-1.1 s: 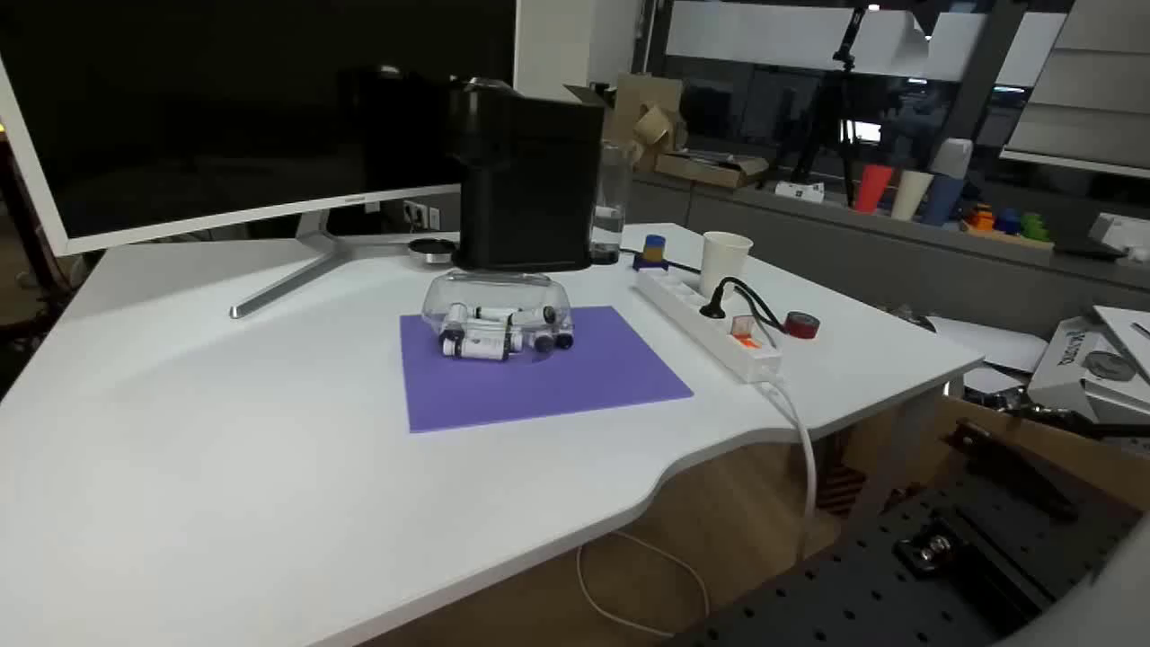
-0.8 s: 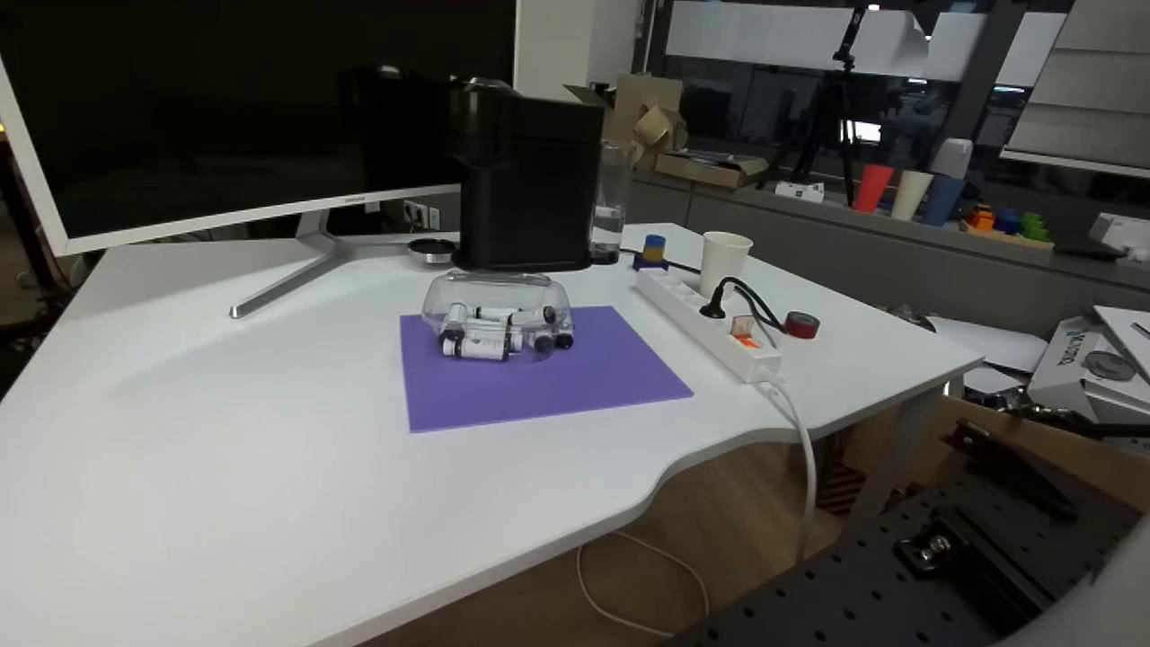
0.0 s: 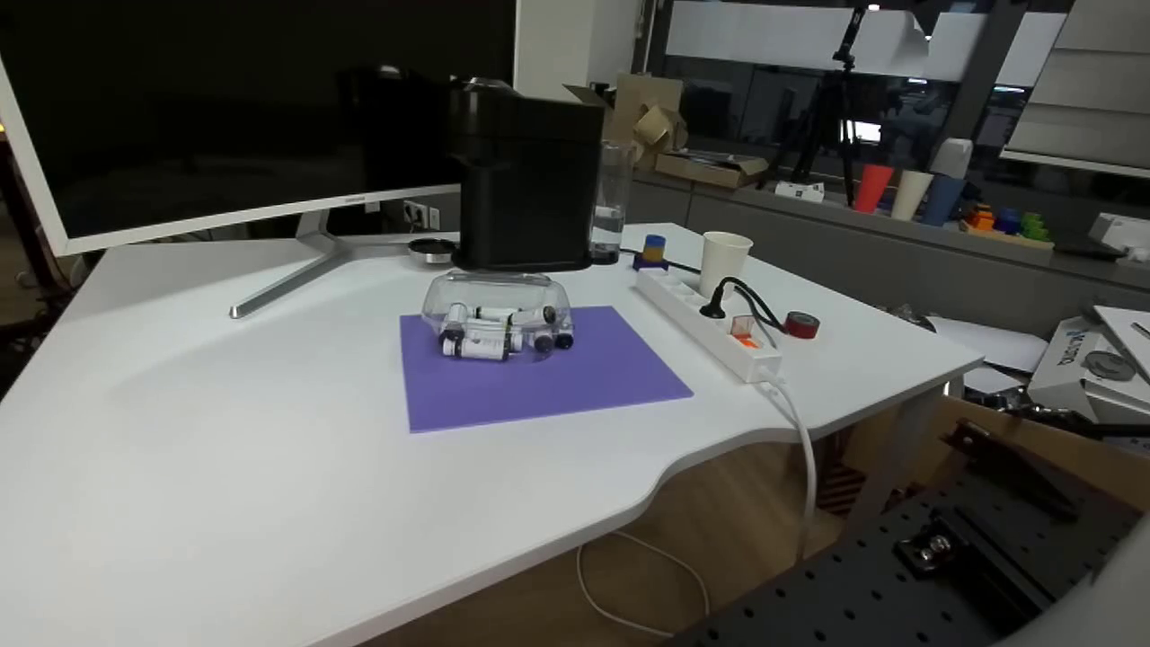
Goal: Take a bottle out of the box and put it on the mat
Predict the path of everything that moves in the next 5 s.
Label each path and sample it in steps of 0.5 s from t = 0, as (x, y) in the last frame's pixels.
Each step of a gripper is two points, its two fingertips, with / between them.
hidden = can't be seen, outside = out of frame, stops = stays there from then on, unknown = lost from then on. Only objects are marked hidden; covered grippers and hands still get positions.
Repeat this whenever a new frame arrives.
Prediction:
small white bottle with dark cap: (456, 318) (456, 318) (456, 318) (456, 318) (456, 318) (456, 318) (456, 318) (456, 318) (458, 318) (463, 316) (479, 295)
gripper: outside/(930, 2) (855, 70)/(787, 84) (676, 157)/(617, 173) (584, 228)/(522, 240) (554, 254)/(482, 258) (539, 259)/(469, 262) (508, 272)/(441, 276) (508, 288)/(444, 292) (511, 300)/(448, 305) (485, 315)/(450, 319) (474, 309)/(456, 311)

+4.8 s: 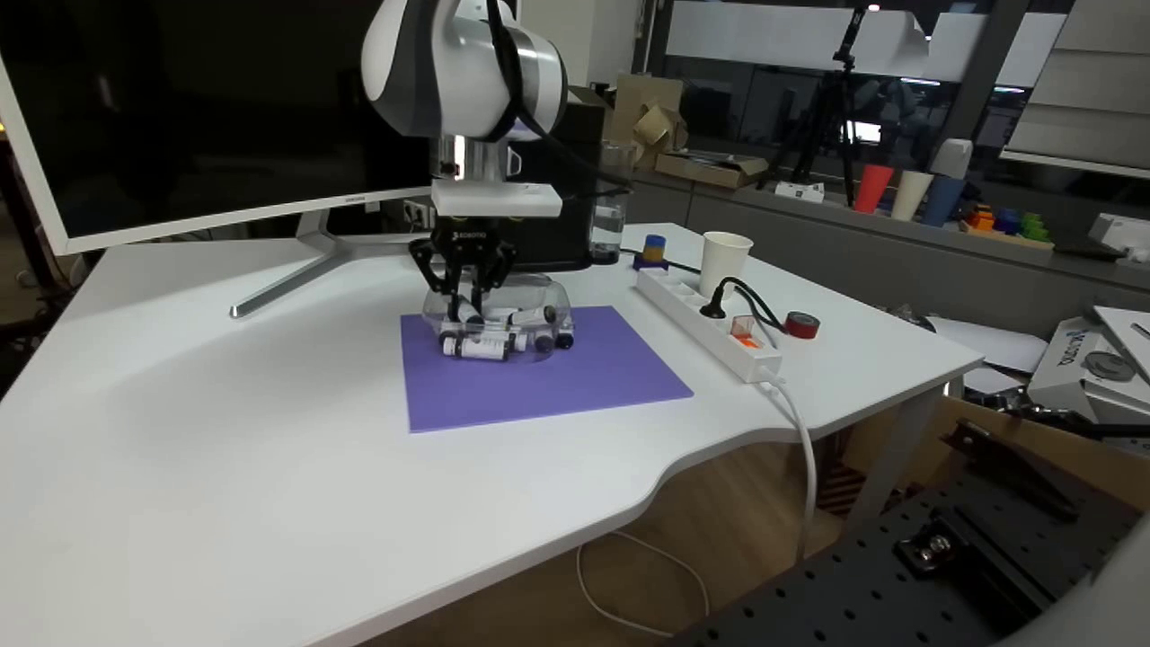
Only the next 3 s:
small white bottle with dark cap: (467, 313) (496, 269) (561, 247) (606, 279) (617, 327) (611, 336) (611, 336)
gripper: (474, 315)/(455, 317) (493, 277)/(475, 278) (567, 245)/(549, 245) (616, 282)/(598, 281) (625, 333)/(608, 332) (632, 316)/(586, 313) (633, 256)/(572, 248)

